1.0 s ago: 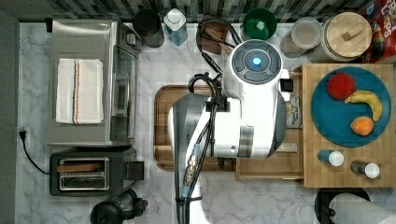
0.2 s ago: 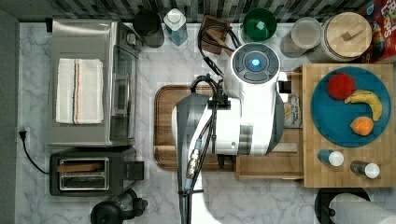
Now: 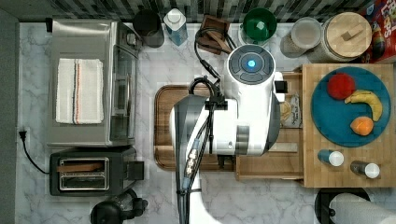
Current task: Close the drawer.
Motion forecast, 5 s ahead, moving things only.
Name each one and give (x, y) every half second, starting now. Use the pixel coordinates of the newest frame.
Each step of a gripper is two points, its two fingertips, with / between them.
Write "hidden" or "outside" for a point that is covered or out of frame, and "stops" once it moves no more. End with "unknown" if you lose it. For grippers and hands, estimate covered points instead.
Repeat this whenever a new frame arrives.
wooden drawer with black handle: (270, 126) (270, 126) (270, 126) (270, 126) (270, 126) (271, 126) (274, 126) (281, 126) (298, 126) (321, 126) (335, 126)
bag of potato chips: (275, 113) (275, 113) (275, 113) (275, 113) (275, 113) (277, 113) (279, 113) (286, 113) (293, 113) hidden hidden
pale wooden block: (280, 147) (280, 147) (280, 147) (280, 147) (280, 147) (281, 147) (284, 147) (291, 147) (298, 147) hidden hidden
gripper: (242, 112)/(228, 101) (233, 115)/(206, 101) (205, 109)/(186, 105) (198, 108)/(193, 108) (205, 109)/(200, 109) (215, 128)/(210, 127) (220, 120)/(215, 120) (227, 117)/(223, 117) (243, 117)/(238, 118) (271, 117)/(266, 117) (283, 117)/(279, 117)

